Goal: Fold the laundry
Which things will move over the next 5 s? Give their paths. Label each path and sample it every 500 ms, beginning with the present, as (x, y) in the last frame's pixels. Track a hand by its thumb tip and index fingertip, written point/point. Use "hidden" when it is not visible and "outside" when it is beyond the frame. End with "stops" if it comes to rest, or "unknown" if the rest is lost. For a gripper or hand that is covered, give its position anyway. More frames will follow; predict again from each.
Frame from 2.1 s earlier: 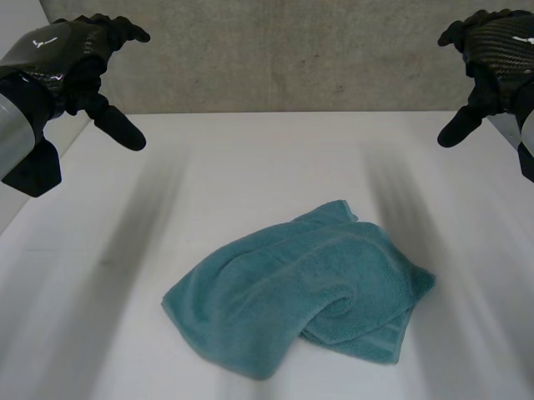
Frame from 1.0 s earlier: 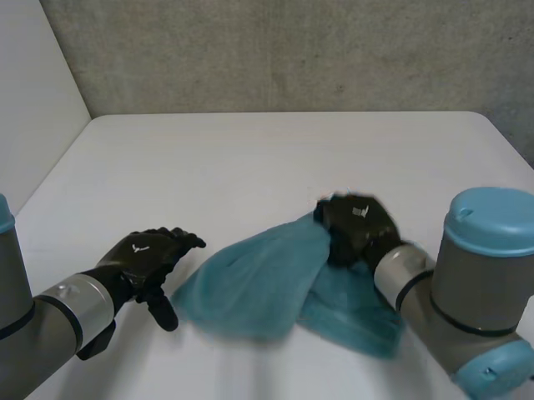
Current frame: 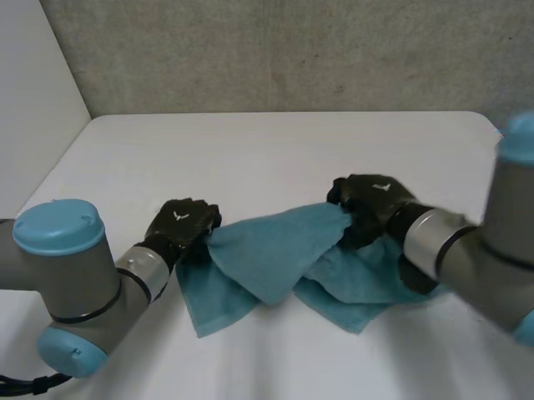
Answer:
teal towel: (310, 262) (325, 246) (304, 248) (281, 240) (281, 244) (274, 253) (206, 230) (189, 228) (189, 232) (192, 233) (224, 240)
left robot hand: (204, 257)/(217, 227) (203, 223)/(211, 196) (186, 217)/(194, 194) (161, 198)/(169, 175) (164, 202)/(172, 179) (152, 202)/(160, 180) (125, 120)/(132, 95) (93, 112)/(105, 88) (97, 129)/(103, 107) (98, 136)/(108, 115) (93, 170)/(100, 149)
right robot hand: (345, 242)/(331, 203) (380, 208)/(364, 166) (369, 244)/(350, 187) (352, 283)/(334, 212) (330, 287)/(317, 240) (391, 240)/(375, 209) (397, 205)/(380, 161) (325, 310)/(308, 262) (295, 317)/(279, 281) (299, 301)/(283, 268) (390, 260)/(369, 231)

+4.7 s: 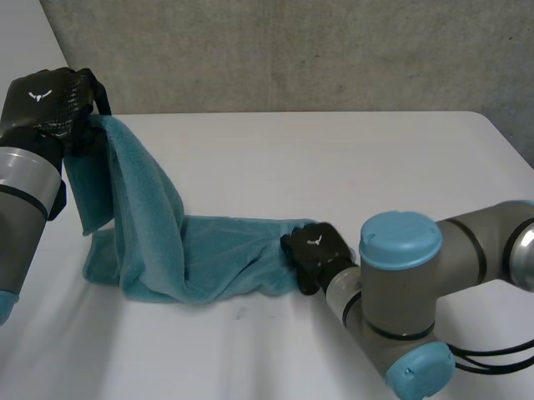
teal towel: (192, 232) (246, 245) (227, 62) (266, 127) (269, 236) (267, 257) (267, 257) (266, 256) (265, 253) (272, 256) (269, 139)
left robot hand: (99, 138)/(108, 117) (88, 192)/(95, 171) outside (81, 88)/(81, 60) (125, 186)/(130, 161) (133, 206)/(136, 182) (132, 206)/(136, 182) (133, 208)/(137, 183) (133, 209)/(137, 185) (120, 235)/(127, 211) outside
right robot hand: (305, 290)/(288, 257) (447, 240)/(424, 214) outside (456, 81)/(451, 57) (432, 186)/(426, 138) (406, 278)/(390, 223) (395, 309)/(379, 260) (395, 308)/(381, 262) (407, 277)/(393, 240) (454, 251)/(435, 222) outside

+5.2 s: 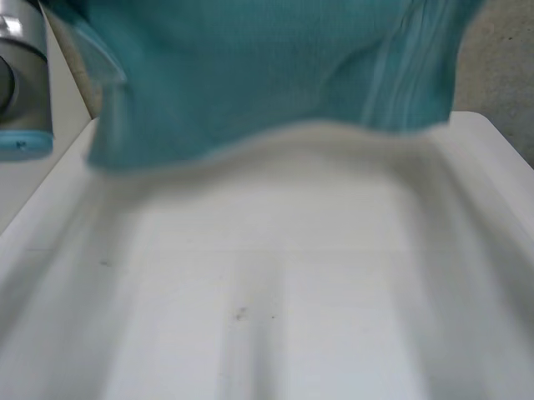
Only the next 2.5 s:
teal towel: (264, 58) (263, 155) (262, 208) (259, 207) (259, 129) (259, 32)
left robot hand: outside (101, 187)/(108, 159) (95, 245)/(100, 218) (38, 219)/(42, 193) outside outside
right robot hand: outside (457, 178)/(448, 150) (474, 234)/(468, 210) (500, 243)/(490, 215) outside outside

